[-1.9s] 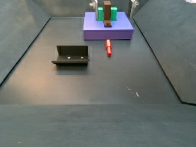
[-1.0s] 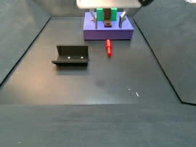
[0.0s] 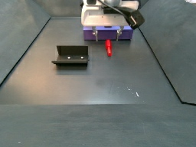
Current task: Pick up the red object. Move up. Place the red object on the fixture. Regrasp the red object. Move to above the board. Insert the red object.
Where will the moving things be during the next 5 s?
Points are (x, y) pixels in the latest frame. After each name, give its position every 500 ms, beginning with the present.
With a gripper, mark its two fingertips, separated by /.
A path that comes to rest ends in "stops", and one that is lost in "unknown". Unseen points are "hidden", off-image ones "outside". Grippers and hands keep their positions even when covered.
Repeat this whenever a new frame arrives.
red stepped peg: (108, 47) (108, 47) (107, 47) (107, 47) (108, 48) (109, 45) (109, 38) (104, 35) (94, 30) (85, 29) (77, 34)
gripper: (97, 40)/(115, 40) (97, 44)/(114, 45) (101, 45)/(109, 45) (102, 44)/(110, 44) (102, 45)/(110, 45) (103, 46)/(111, 46) (103, 36)/(111, 36) (97, 33)/(107, 33) (87, 27)/(97, 26) (78, 23)/(88, 24) (72, 28)/(82, 29)

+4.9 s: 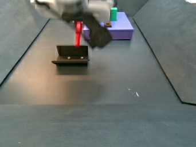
red stepped peg: (78, 32) (73, 43) (72, 45) (71, 46) stops
gripper: (73, 25)/(83, 26) (68, 35)/(78, 36) (66, 41)/(76, 42) (60, 41)/(81, 43) (53, 28)/(76, 32) (44, 26)/(68, 33) (44, 31)/(66, 40) (42, 33)/(63, 43) (40, 32)/(60, 42) (40, 34)/(62, 41) (46, 36)/(70, 40)

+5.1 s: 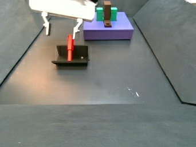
gripper: (48, 35)/(72, 39) (54, 33)/(77, 37) (58, 40)/(80, 43) (66, 43)/(75, 44) (65, 42)/(75, 44) (67, 43)/(76, 44) (67, 42)/(77, 43) outside/(70, 0) outside outside outside

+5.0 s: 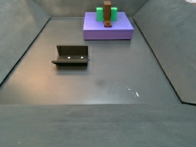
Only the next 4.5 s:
red stepped peg: hidden hidden (110, 0) (109, 3) (108, 10) (109, 12) (107, 13) (107, 18) (107, 19) (107, 22)
gripper: outside outside outside outside (104, 6)/(112, 6) (104, 8)/(112, 8) (102, 9)/(110, 9) (102, 14)/(111, 14) (102, 15)/(111, 15) (102, 18)/(110, 18)

